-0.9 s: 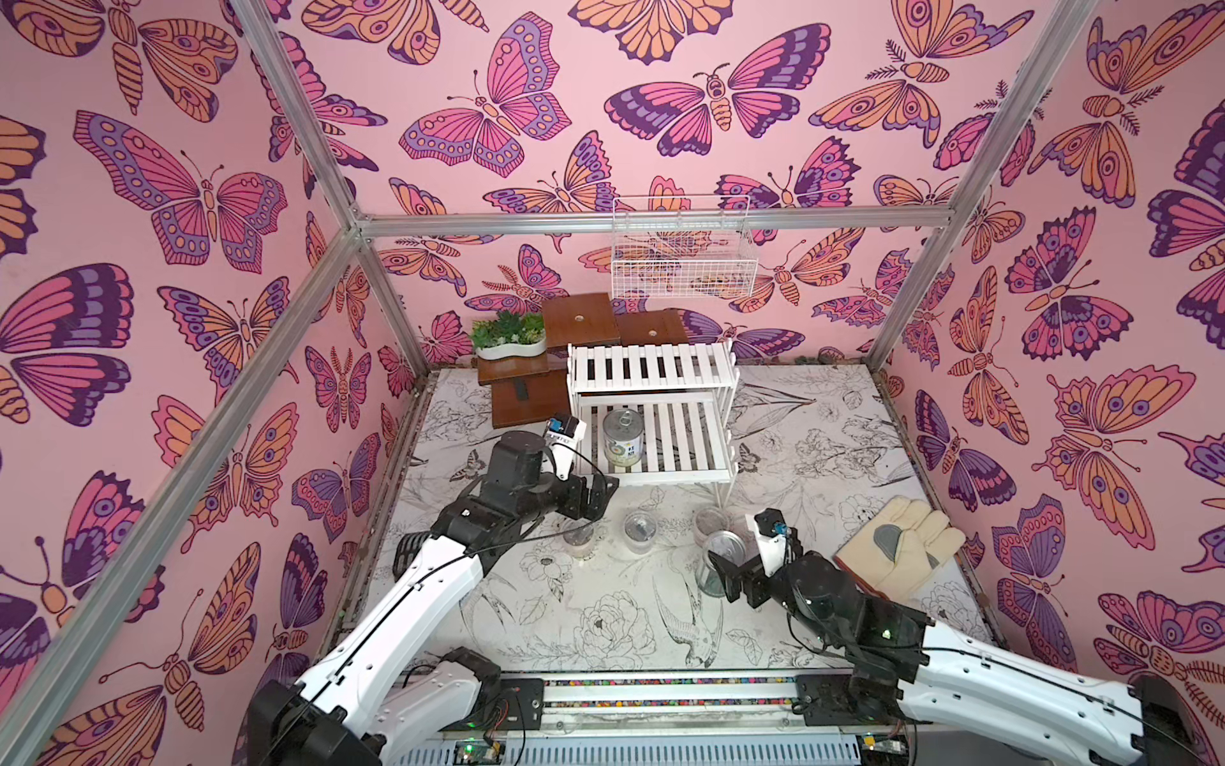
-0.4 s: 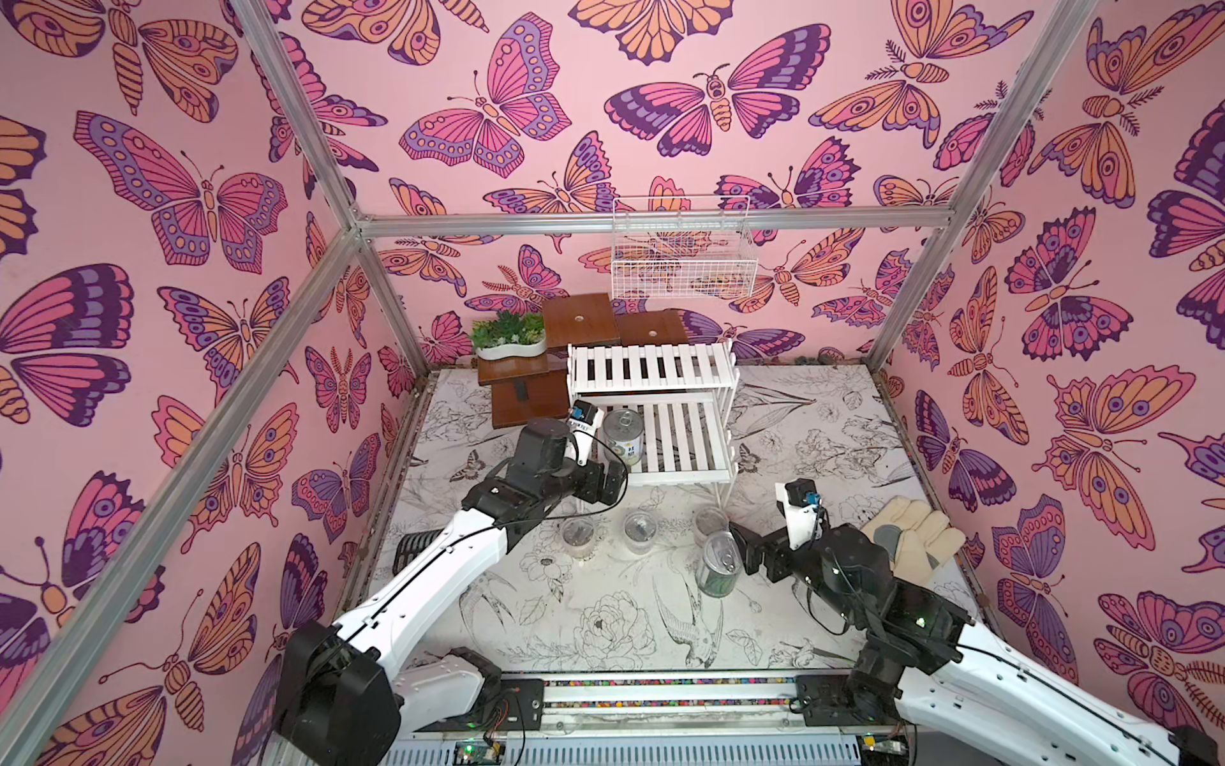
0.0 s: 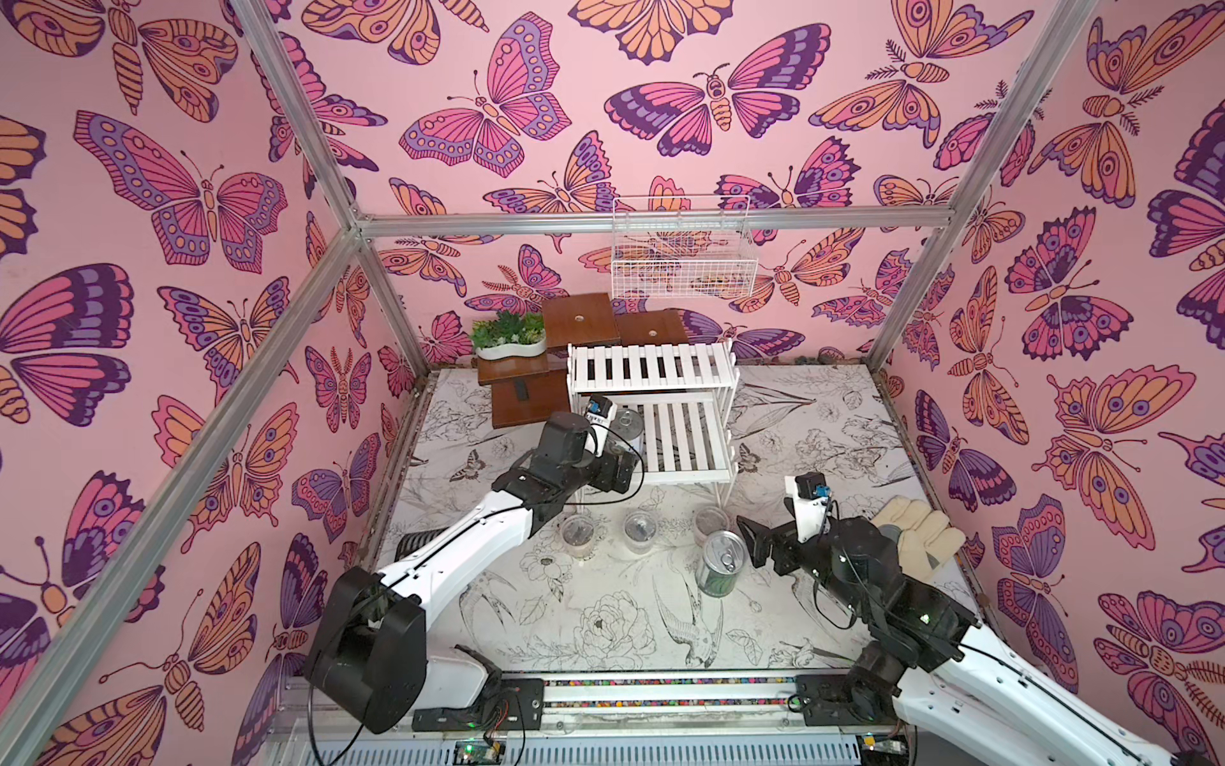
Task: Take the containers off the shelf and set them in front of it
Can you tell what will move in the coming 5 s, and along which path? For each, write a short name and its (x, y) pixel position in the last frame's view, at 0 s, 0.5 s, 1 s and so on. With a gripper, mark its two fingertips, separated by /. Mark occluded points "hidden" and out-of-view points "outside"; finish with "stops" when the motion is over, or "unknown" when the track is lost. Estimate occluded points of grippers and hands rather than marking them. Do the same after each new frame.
silver-lidded can with light label: (622, 437) (623, 436) (625, 434) (638, 446) (648, 494) (646, 542) (642, 559) (639, 563) stops
robot's left gripper: (594, 442)/(638, 458) (603, 426)/(647, 442) (611, 426)/(645, 439) (620, 428)/(655, 444) (632, 475)/(666, 501) (631, 526)/(662, 556) (628, 545)/(658, 573) (625, 549)/(656, 575) (625, 549)/(657, 575) (618, 542)/(660, 573) (577, 494)/(629, 515)
robot's right gripper: (737, 519)/(784, 502) (742, 514)/(788, 500) (744, 512)/(789, 499) (747, 512)/(792, 499) (751, 515)/(796, 503) (752, 517)/(796, 503) (753, 520)/(797, 505) (753, 519)/(796, 506) (753, 519)/(796, 506) (754, 519)/(796, 506) (786, 493)/(835, 494)

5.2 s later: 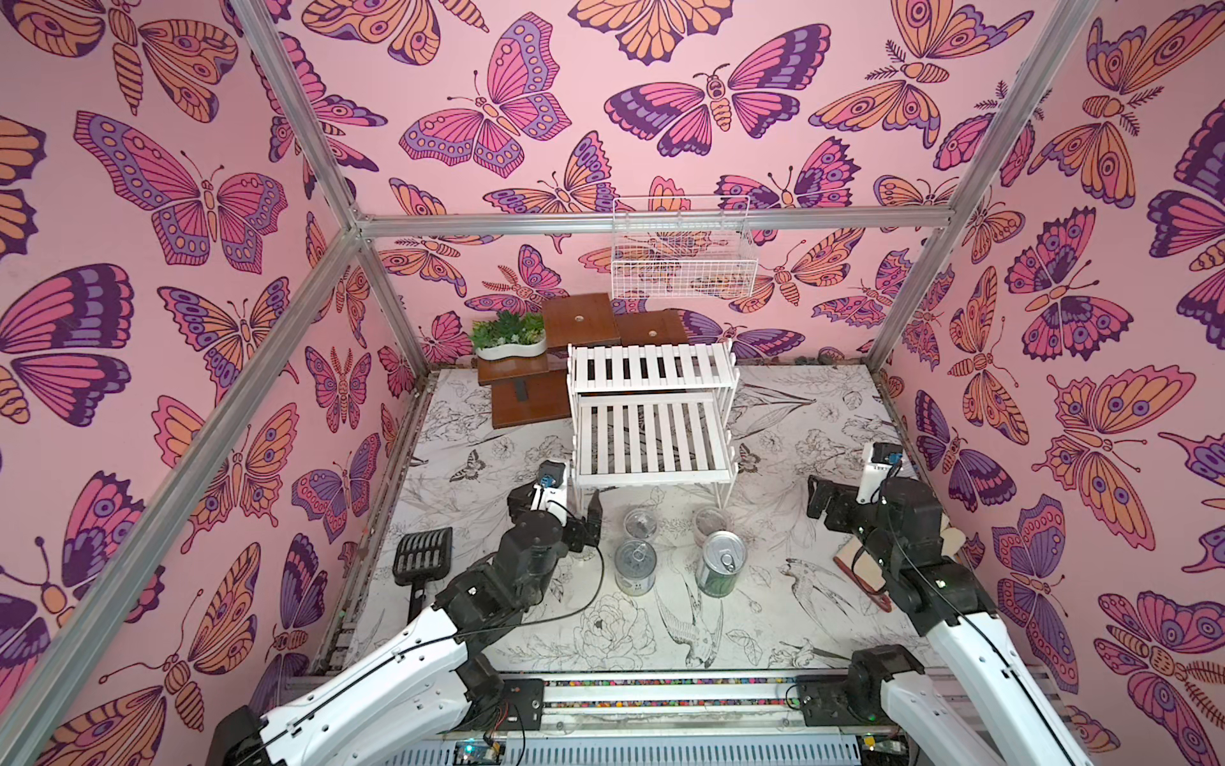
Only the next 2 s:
robot's left gripper: (541, 480)/(596, 491) (492, 470)/(546, 468) (470, 482)/(515, 475) (462, 478)/(505, 468) (461, 481)/(507, 469)

